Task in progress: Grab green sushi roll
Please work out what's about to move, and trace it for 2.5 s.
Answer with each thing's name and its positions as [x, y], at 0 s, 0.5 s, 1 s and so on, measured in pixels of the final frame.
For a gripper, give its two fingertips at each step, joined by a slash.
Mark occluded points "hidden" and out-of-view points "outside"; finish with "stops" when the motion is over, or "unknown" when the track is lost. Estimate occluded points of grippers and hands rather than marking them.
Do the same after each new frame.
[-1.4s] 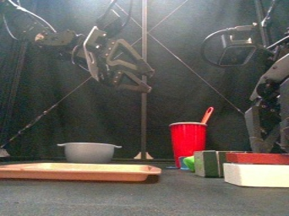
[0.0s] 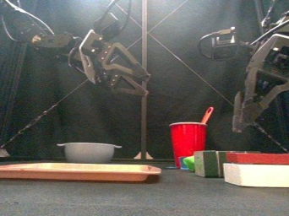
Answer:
left gripper: [149, 78]/[147, 94] [136, 71]/[135, 88] [108, 64]/[112, 79] [102, 60]/[107, 77] [99, 59]/[104, 76] [98, 61]/[103, 78]
right gripper: [238, 132]/[234, 130] [224, 126]/[220, 124] [223, 139]/[219, 137] [224, 155]/[219, 152] [224, 165]/[220, 161] [223, 166]/[219, 162]

